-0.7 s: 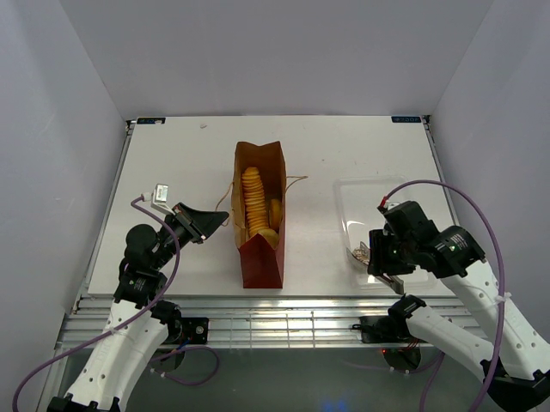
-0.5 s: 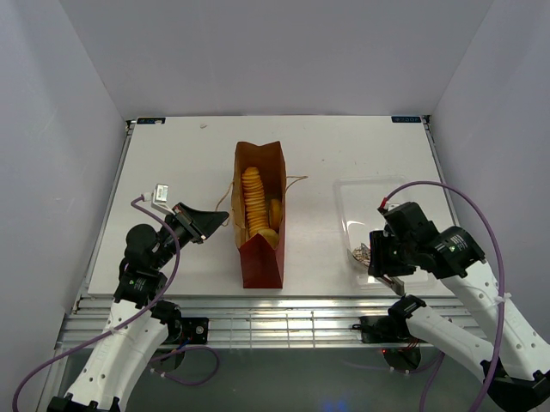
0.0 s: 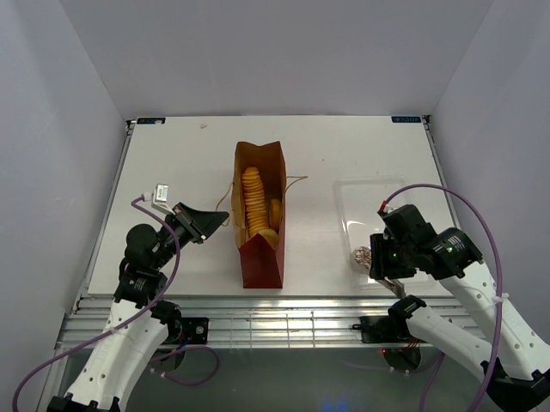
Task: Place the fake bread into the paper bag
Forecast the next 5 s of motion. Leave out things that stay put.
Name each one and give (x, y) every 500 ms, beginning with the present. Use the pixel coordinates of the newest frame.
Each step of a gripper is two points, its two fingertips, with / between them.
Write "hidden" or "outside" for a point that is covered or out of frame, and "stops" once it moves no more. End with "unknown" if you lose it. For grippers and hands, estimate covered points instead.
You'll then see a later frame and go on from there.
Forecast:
white iced fake bread: (361, 258) (360, 256) (363, 248) (363, 225) (359, 198) (333, 153) (267, 154) (259, 160) (250, 203) (254, 219) (257, 221)
metal tongs: (380, 272) (378, 271) (381, 267) (383, 253) (381, 233) (368, 199) (328, 194) (318, 196) (317, 195) (316, 193) (319, 191)
robot's left gripper: (227, 213)/(227, 213) (227, 213)/(227, 213) (228, 214)/(229, 214) (228, 214)/(228, 214) (228, 217)/(228, 217) (227, 216)/(227, 216) (225, 216)/(226, 216) (225, 216)/(225, 216) (224, 216)/(225, 216) (221, 215)/(225, 213) (215, 214)/(224, 210)
robot's right gripper: (371, 275)/(384, 274) (371, 275)/(383, 274) (374, 273)/(383, 272) (378, 254)/(386, 254) (375, 230)/(382, 229) (367, 202)/(373, 199) (335, 204)/(339, 196) (322, 206)/(326, 199) (319, 204)/(325, 194) (319, 202)/(325, 193) (322, 197)/(329, 189)

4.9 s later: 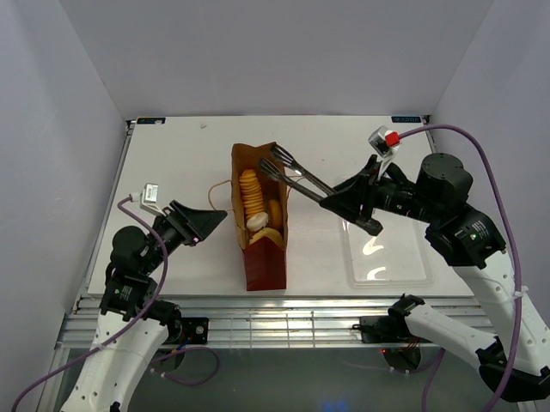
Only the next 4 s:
metal tongs: (317, 191) (333, 193) (339, 206) (328, 223) (324, 230) (318, 233) (313, 232) stops
robot's left gripper: (216, 215)/(225, 211) (189, 221)/(200, 219) (186, 233)/(197, 229) (192, 238)/(203, 233) (194, 240)/(204, 235) (193, 240)/(204, 235) (194, 241)/(204, 236) (202, 242)/(211, 236) (220, 245)/(225, 238)
robot's right gripper: (320, 200)/(327, 191) (343, 175)/(354, 173) (333, 207)/(344, 208) (322, 223)/(332, 224) (318, 230)/(329, 231) (310, 234)/(326, 235) (301, 229)/(325, 230) (311, 215)/(337, 215) (328, 244)/(350, 238)

